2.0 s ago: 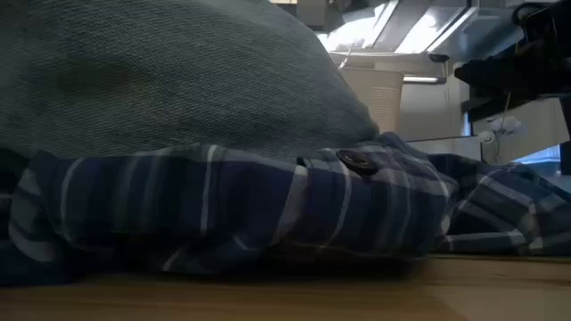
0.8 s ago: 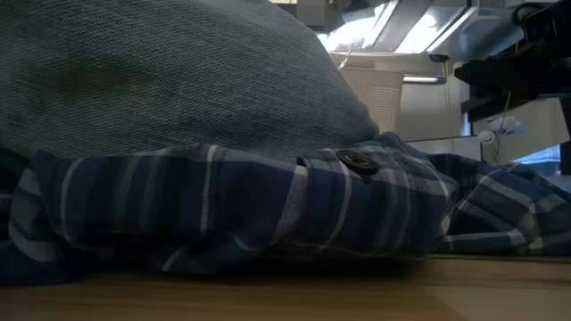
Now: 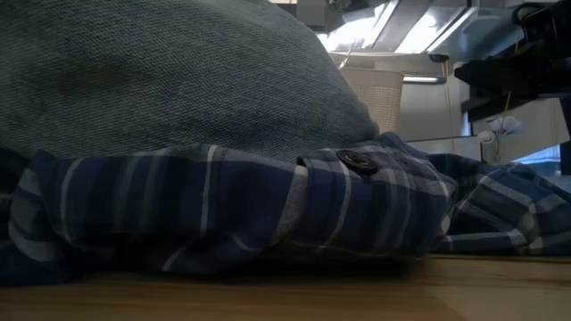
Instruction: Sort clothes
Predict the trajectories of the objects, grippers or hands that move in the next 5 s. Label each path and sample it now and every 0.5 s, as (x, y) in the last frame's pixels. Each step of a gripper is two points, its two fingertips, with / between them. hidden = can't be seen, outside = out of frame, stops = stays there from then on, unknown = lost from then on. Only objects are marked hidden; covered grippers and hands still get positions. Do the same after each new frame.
gray-beige garment: hidden hidden hidden hidden hidden hidden hidden hidden hidden (343, 79) (329, 56)
robot's left gripper: (135, 81)/(135, 81) (135, 81)/(135, 81) (136, 78)/(136, 78) (133, 1)/(133, 1) outside stops
robot's right gripper: (461, 74)/(454, 76) (461, 70)/(453, 72) (461, 66)/(453, 69) (463, 28)/(457, 33) outside (337, 11)/(333, 4) (298, 83)/(290, 71) (280, 129)/(259, 99) (248, 134)/(233, 105) (241, 114)/(240, 113) outside

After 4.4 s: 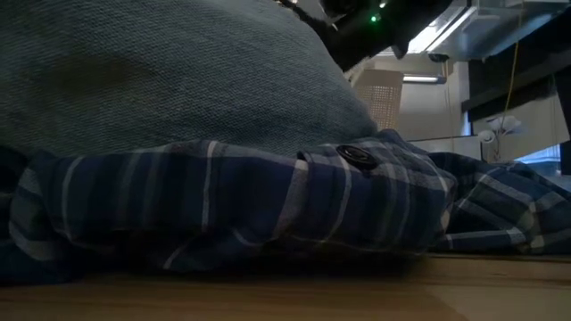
gray-beige garment: (346, 84) (332, 61) (318, 38) (307, 20) hidden hidden hidden hidden hidden hidden hidden
robot's right gripper: (241, 117)/(240, 115) (252, 2)/outside outside outside (319, 21)/(318, 13) (325, 17)/(320, 6) (322, 13)/(317, 1) (322, 13)/(317, 1) (322, 13)/(317, 1) (322, 13)/(317, 1) (316, 5)/outside

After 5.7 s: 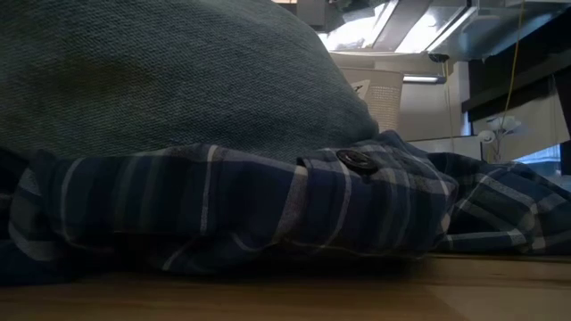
robot's right gripper: outside (268, 55)/(256, 34) (225, 105)/(216, 80) (215, 146)/(207, 124) (207, 162)/(201, 145) (217, 107)/(217, 105) (257, 7)/(257, 6) outside outside (304, 48)/(304, 45) (329, 67)/(320, 57)

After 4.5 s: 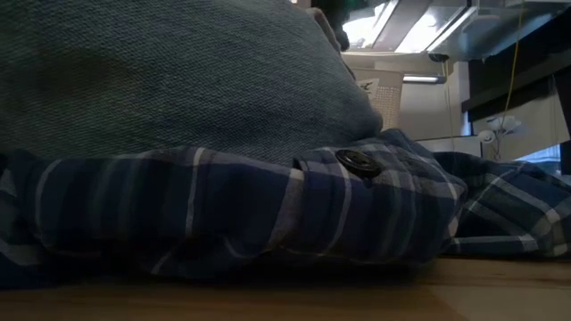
gray-beige garment: (314, 45) (314, 45) (314, 45) (314, 45) hidden hidden hidden (334, 16) (333, 21) (332, 23) hidden
robot's right gripper: (304, 48)/(304, 45) (329, 67)/(320, 57) outside (334, 40)/(305, 25) (302, 94)/(277, 70) (276, 100)/(259, 79) (273, 77)/(270, 73) outside outside (332, 29)/(333, 25) (363, 65)/(355, 53)

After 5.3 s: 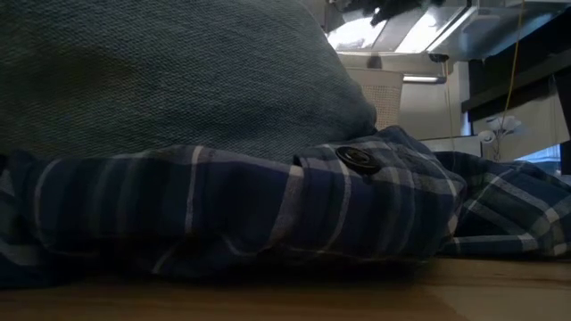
robot's left gripper: (133, 0)/(133, 0) outside outside outside outside outside outside outside outside (133, 2)/(133, 2) outside
robot's right gripper: (371, 27)/(362, 17) outside (247, 50)/(226, 34) (208, 88)/(180, 60) (202, 82)/(201, 79) outside outside outside (328, 32)/(327, 24) (385, 8)/(368, 4) (411, 19)/(388, 3)

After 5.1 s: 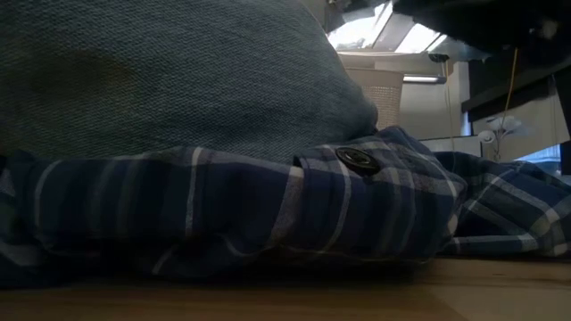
robot's left gripper: outside (158, 23)/(158, 23) (117, 105)/(117, 105) (93, 105)/(94, 97) (96, 107)/(98, 90) (108, 160)/(105, 150) (120, 121)/(120, 120) (181, 22)/(181, 22) outside (255, 54)/(256, 54) (240, 84)/(246, 82)
robot's right gripper: (414, 25)/(393, 10) (418, 52)/(399, 35) (417, 53)/(398, 37) (418, 56)/(398, 40) (418, 59)/(399, 43) (419, 59)/(399, 43) (416, 60)/(397, 45) (416, 60)/(397, 45) (415, 65)/(397, 49) (416, 70)/(398, 53) (417, 71)/(398, 53)

